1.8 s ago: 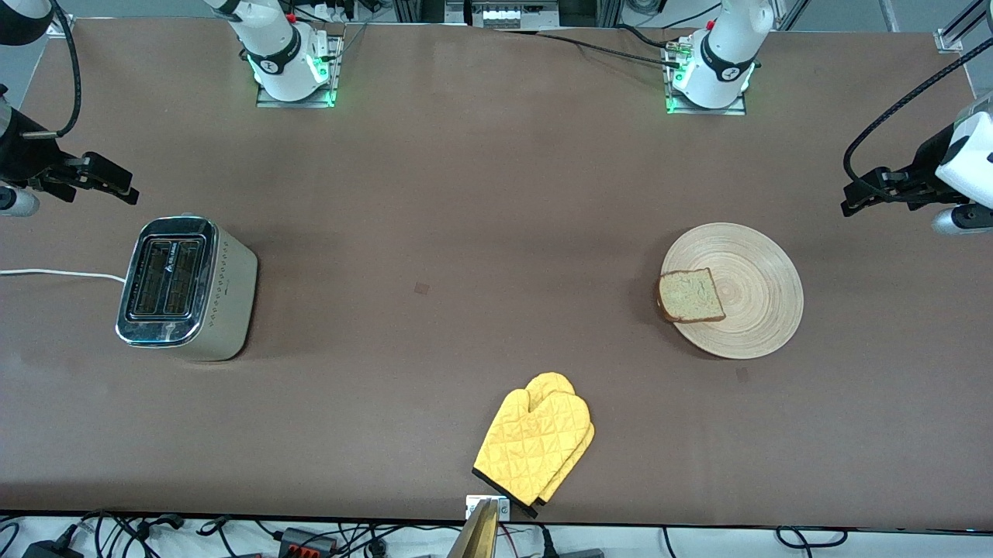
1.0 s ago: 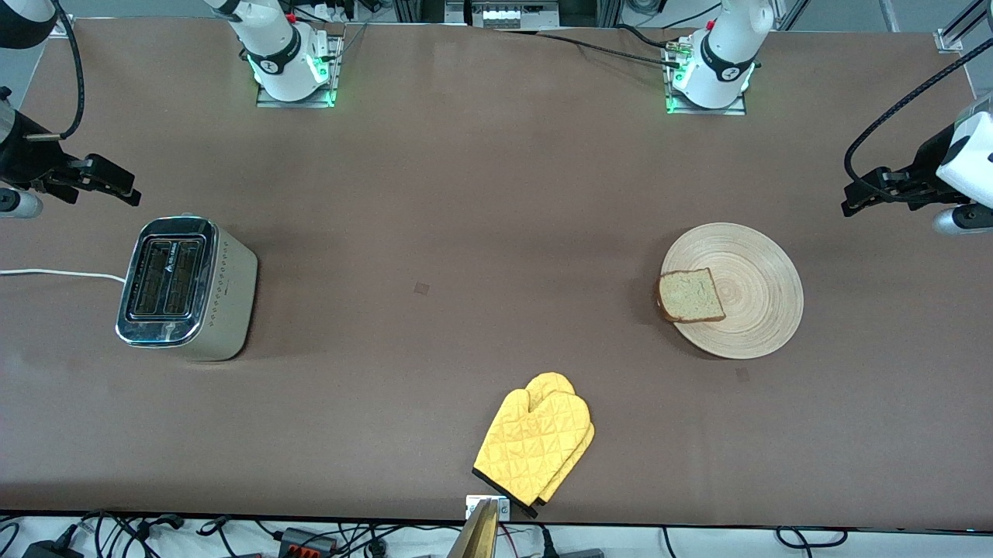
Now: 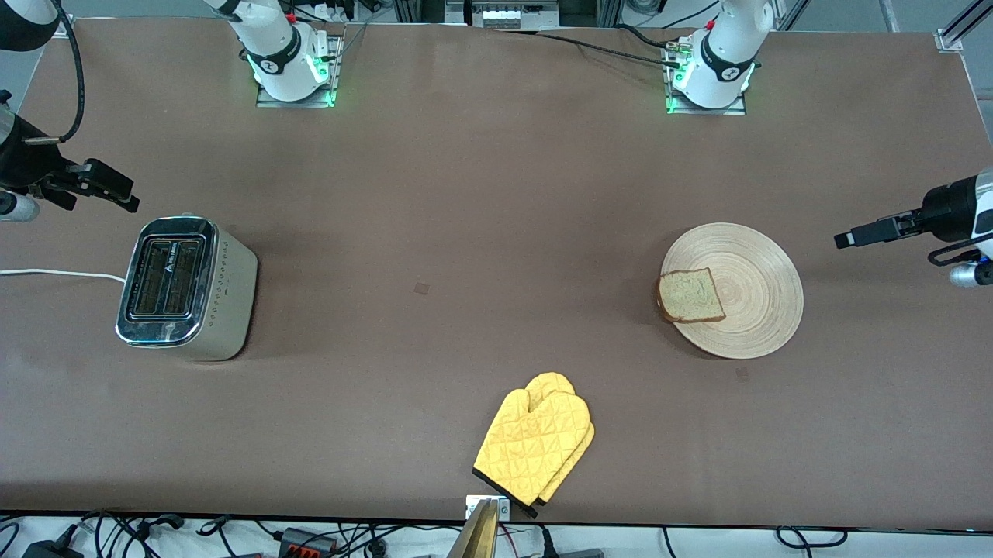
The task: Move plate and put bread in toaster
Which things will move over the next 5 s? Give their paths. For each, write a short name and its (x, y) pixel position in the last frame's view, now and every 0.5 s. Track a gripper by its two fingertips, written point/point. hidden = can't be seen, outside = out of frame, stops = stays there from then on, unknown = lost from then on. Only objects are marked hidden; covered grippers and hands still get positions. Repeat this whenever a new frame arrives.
round wooden plate: (731, 290) (731, 290) (731, 290) (731, 290) (731, 290) (731, 290) (727, 291) (723, 291) (680, 294) (626, 293) (555, 280)
slice of bread: (690, 296) (690, 296) (690, 296) (690, 296) (690, 296) (690, 296) (686, 297) (680, 300) (636, 303) (581, 301) (508, 285)
robot's left gripper: (837, 242)/(875, 233) (812, 264)/(841, 258) (818, 273)/(838, 269) (802, 281)/(816, 276) (788, 284)/(800, 280) (778, 283)/(788, 280) (774, 282)/(782, 281) (774, 280)/(776, 280) (753, 278)/(754, 278) (684, 282)/(684, 282) (602, 267)/(603, 268)

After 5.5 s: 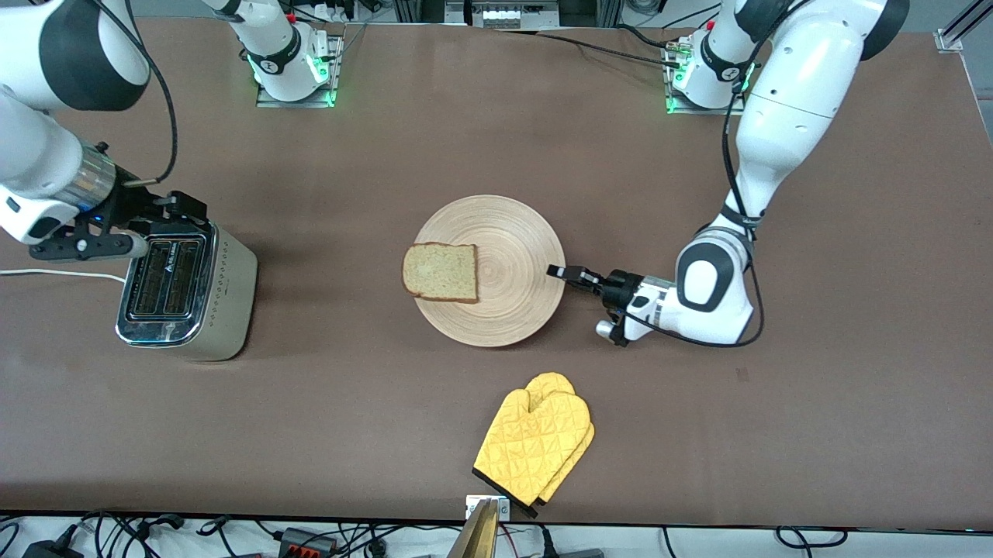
round wooden plate: (489, 270) (472, 264) (461, 267) stops
slice of bread: (441, 271) (426, 266) (417, 269) (414, 264) (419, 267) (420, 267) (420, 267) (422, 268) (419, 271) (393, 274) (281, 258)
robot's left gripper: (549, 270)/(551, 271) (532, 266)/(534, 267) (514, 266)/(516, 267) (513, 266)/(515, 268) (514, 266)/(518, 270) (538, 289)/(545, 295) (608, 307)/(616, 314) (697, 298)/(710, 308) (775, 261)/(813, 268) (804, 252)/(863, 253) (824, 265)/(885, 264)
robot's right gripper: (149, 228)/(203, 225) (202, 246)/(253, 240) (257, 257)/(305, 248) (302, 265)/(347, 260) (327, 262)/(369, 259) (353, 262)/(392, 260) (371, 261)/(406, 262) (380, 262)/(405, 262) (397, 267)/(402, 267) (364, 265)/(368, 265) (240, 244)/(245, 244)

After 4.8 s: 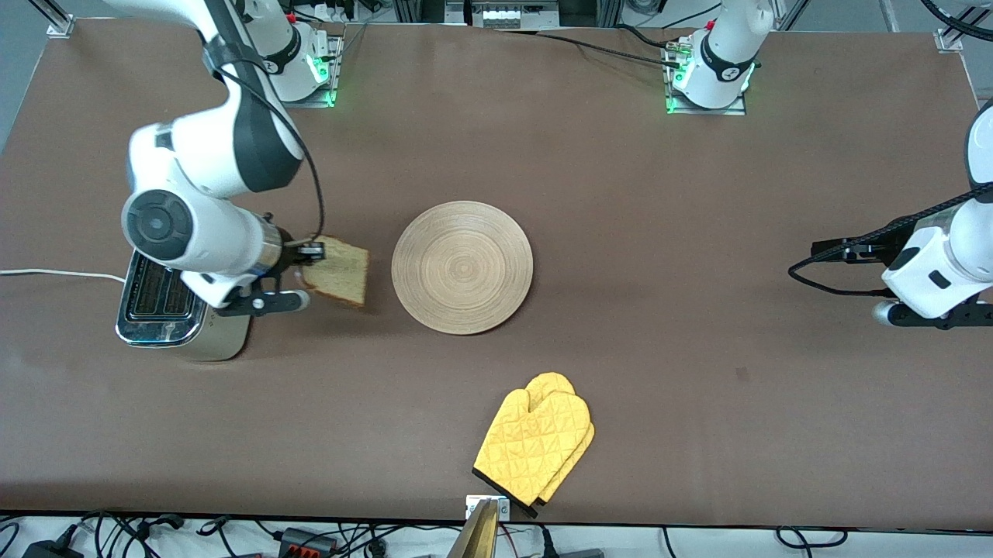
slice of bread: (335, 271) (226, 244) (166, 255) (164, 277) (167, 273) (167, 268) (166, 264) (163, 265) (166, 268) (168, 271) (173, 272)
robot's left gripper: (815, 255)/(874, 254) (834, 237)/(895, 235) (839, 221)/(901, 218) (836, 225)/(897, 218) (832, 234)/(893, 228) (830, 235)/(891, 229) (818, 233)/(879, 228) (818, 233)/(879, 228) (821, 233)/(883, 228) (814, 222)/(875, 217) (814, 219)/(875, 214)
robot's right gripper: (305, 260)/(309, 259) (190, 225)/(195, 226) (121, 232)/(127, 232) (125, 262)/(131, 262) (128, 254)/(134, 254) (129, 249)/(135, 250) (129, 244)/(135, 244) (124, 245)/(130, 245) (130, 252)/(135, 252) (132, 257)/(137, 257) (140, 259)/(145, 259)

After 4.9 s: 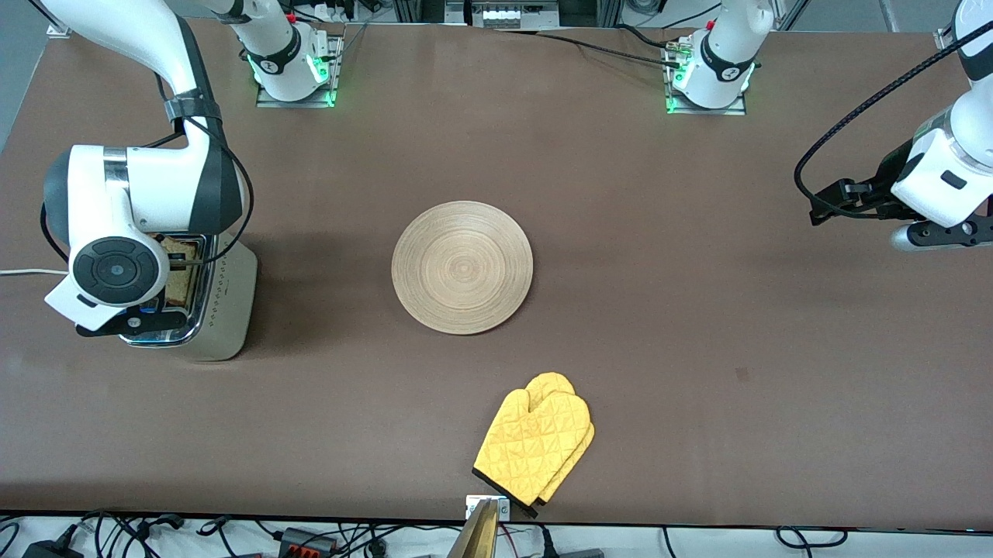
robot's right gripper: (137, 258)/(142, 258) (152, 262)/(158, 262) (149, 265)/(181, 265) (132, 256)/(195, 260) (127, 258)/(185, 264) (103, 258)/(160, 267) (50, 259)/(107, 265) (63, 237)/(120, 241) (75, 205)/(132, 209) stops

